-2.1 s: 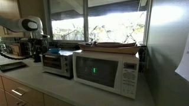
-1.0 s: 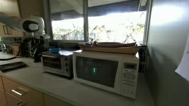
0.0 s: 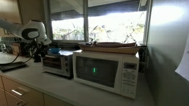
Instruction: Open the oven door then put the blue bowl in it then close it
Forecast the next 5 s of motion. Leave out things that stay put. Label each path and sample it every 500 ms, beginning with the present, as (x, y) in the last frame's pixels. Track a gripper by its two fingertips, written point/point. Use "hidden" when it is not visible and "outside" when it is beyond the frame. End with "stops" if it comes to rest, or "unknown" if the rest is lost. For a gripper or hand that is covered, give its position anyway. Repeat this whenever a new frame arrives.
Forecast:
toaster oven door: (52, 63) (52, 63) (51, 63) (51, 63) (49, 65) (47, 66) (46, 67) (44, 73) (44, 75) stops
gripper: (45, 60)/(47, 55) (46, 61)/(48, 55) (46, 61)/(48, 56) (44, 63)/(46, 57) (39, 69)/(42, 63) (38, 71)/(41, 65) (35, 73)/(39, 67) (31, 75)/(36, 70) (31, 72)/(35, 66) (39, 58)/(42, 52) (50, 54)/(51, 48)

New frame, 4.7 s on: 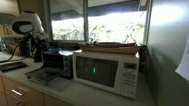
blue bowl: (55, 51) (55, 51) (52, 50) (49, 49) (46, 49) (39, 54) (41, 56) (45, 58) (50, 59) (53, 61) (55, 60)
gripper: (44, 54)/(46, 49) (53, 54)/(54, 49) (57, 52)/(57, 50) (56, 52)/(57, 52) (46, 50)/(46, 50) (36, 55)/(37, 55) (38, 62)/(38, 61) (39, 62)/(40, 61) (46, 61)/(46, 61) (49, 63)/(50, 63) (53, 62)/(53, 62)

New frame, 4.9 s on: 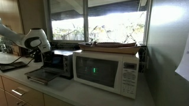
gripper: (52, 62)/(52, 62) (54, 62)/(54, 62) (54, 62)/(54, 62) (52, 65)/(55, 62) (50, 67)/(55, 61) (50, 67)/(55, 61) (51, 67)/(54, 61) (54, 65)/(55, 58) (54, 63)/(53, 57) (50, 65)/(49, 59) (50, 65)/(49, 60)

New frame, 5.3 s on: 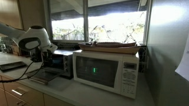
toaster oven door: (44, 75) (44, 75) (44, 75) (44, 75) (44, 74) (44, 72) (45, 67) (50, 64) (52, 63) stops
gripper: (53, 66)/(51, 60) (53, 72)/(51, 64) (49, 79)/(46, 70) (49, 84)/(46, 74) (47, 82)/(47, 73) (47, 78)/(48, 68) (52, 68)/(54, 59) (54, 61)/(56, 52) (58, 59)/(58, 50) (56, 57)/(54, 49) (51, 54)/(47, 48)

